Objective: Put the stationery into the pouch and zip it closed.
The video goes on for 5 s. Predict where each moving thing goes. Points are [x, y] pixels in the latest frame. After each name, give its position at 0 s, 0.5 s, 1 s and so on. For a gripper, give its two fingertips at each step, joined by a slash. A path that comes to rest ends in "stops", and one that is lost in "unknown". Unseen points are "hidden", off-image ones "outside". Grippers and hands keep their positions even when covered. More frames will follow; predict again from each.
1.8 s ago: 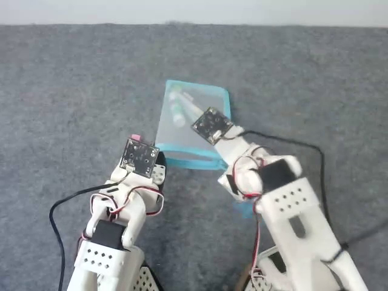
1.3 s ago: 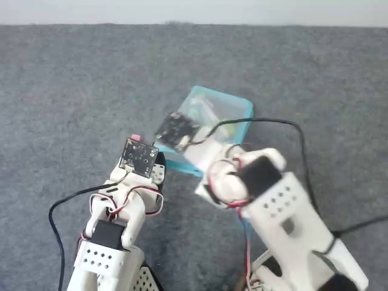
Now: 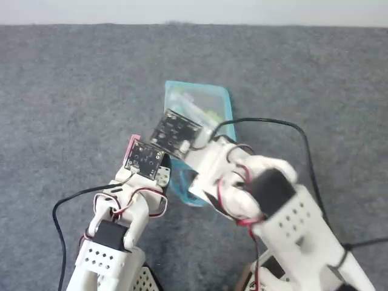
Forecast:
blue mesh zipper pouch: [197, 126] [197, 126] [197, 126] [198, 126] [197, 126] [199, 121] [196, 120] [192, 119] [188, 118] [191, 119] [195, 117]
left gripper: [159, 149]/[163, 151] [159, 149]/[163, 151] [159, 149]/[163, 151] [159, 149]/[163, 150] [158, 149]/[163, 150] [149, 138]/[166, 142] [149, 134]/[171, 141] [155, 136]/[179, 145] [161, 138]/[186, 150] [161, 138]/[173, 144] [152, 135]/[157, 138]
right gripper: [181, 152]/[199, 137] [212, 154]/[237, 138] [211, 160]/[245, 139] [212, 155]/[244, 132] [210, 157]/[219, 149] [216, 139]/[220, 135] [212, 131]/[217, 127] [207, 128]/[211, 124] [201, 124]/[205, 120] [204, 127]/[208, 122] [211, 129]/[216, 124]

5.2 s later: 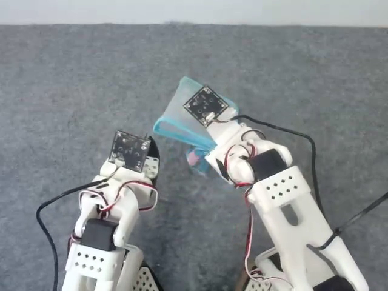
blue mesh zipper pouch: [196, 116] [196, 113] [193, 122] [191, 123] [193, 121] [201, 118] [211, 116] [223, 117] [234, 125] [232, 137] [232, 137]
left gripper: [147, 134]/[151, 136] [169, 152]/[199, 171] [180, 149]/[203, 165] [174, 149]/[184, 156] [162, 147]/[167, 150] [150, 143]/[155, 145] [145, 140]/[151, 142] [145, 137]/[161, 143] [137, 133]/[178, 146] [129, 135]/[174, 145] [114, 133]/[159, 135]
right gripper: [213, 129]/[218, 125] [212, 121]/[217, 117] [203, 132]/[208, 127] [202, 133]/[207, 129] [207, 133]/[212, 128] [222, 128]/[227, 124] [239, 122]/[244, 119] [250, 123]/[255, 119] [252, 138]/[270, 128] [251, 159]/[288, 140] [269, 170]/[311, 155]

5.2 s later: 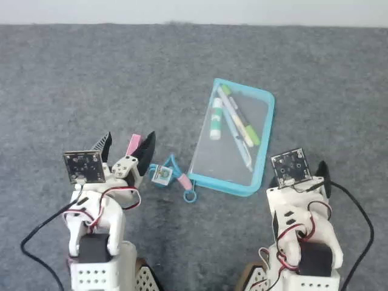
left gripper: [110, 132]/[154, 131] [110, 126]/[153, 125] [109, 149]/[159, 156] [109, 168]/[163, 181] stops
right gripper: [278, 172]/[323, 161] [275, 180]/[313, 173] [276, 185]/[305, 180] [277, 190]/[299, 186] stops

